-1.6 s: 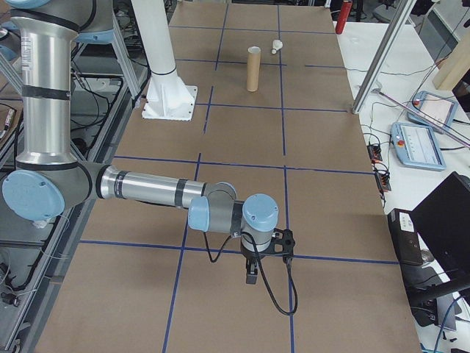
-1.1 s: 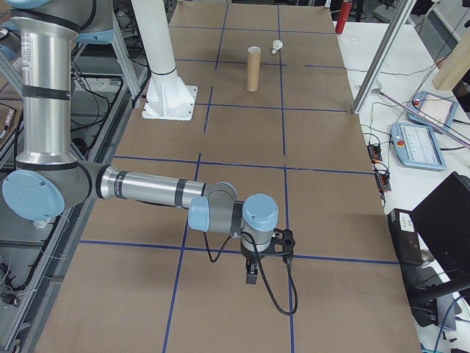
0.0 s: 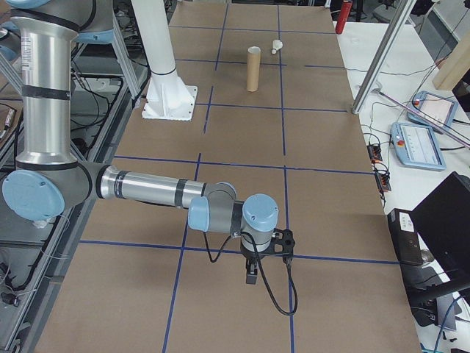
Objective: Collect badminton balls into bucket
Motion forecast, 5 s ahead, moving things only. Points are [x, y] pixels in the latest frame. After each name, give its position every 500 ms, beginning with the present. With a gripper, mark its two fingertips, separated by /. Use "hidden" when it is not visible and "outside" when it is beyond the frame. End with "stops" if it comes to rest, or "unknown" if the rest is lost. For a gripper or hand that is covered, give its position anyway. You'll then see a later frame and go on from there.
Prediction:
right gripper: outside outside [282, 21]/[283, 18] [278, 29]/[282, 26] [275, 36]/[281, 34] [274, 40]/[280, 38] [273, 42]/[279, 40] [274, 43]/[279, 41] [275, 44]/[278, 42] [276, 44]/[278, 42] [279, 40]/[280, 38]

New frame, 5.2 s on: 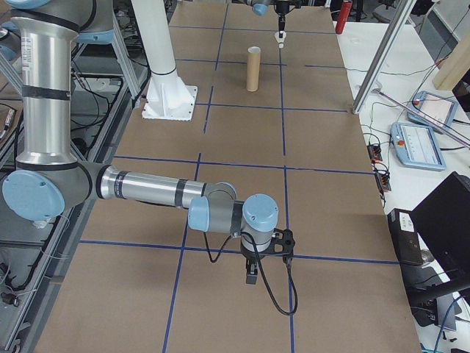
white shuttlecock: [281, 39] [278, 31] [269, 28] [256, 28] [253, 32] [254, 38] [255, 41] [255, 44] [254, 50] stops
right gripper: [281, 38]/[281, 36] [279, 31]/[279, 29] [271, 28]/[271, 26] [259, 28]/[258, 26] [256, 33]/[255, 30] [256, 39]/[256, 37] [257, 44]/[257, 41] [260, 46]/[259, 43] [262, 49]/[261, 45] [270, 40]/[270, 36] [284, 21]/[284, 18]

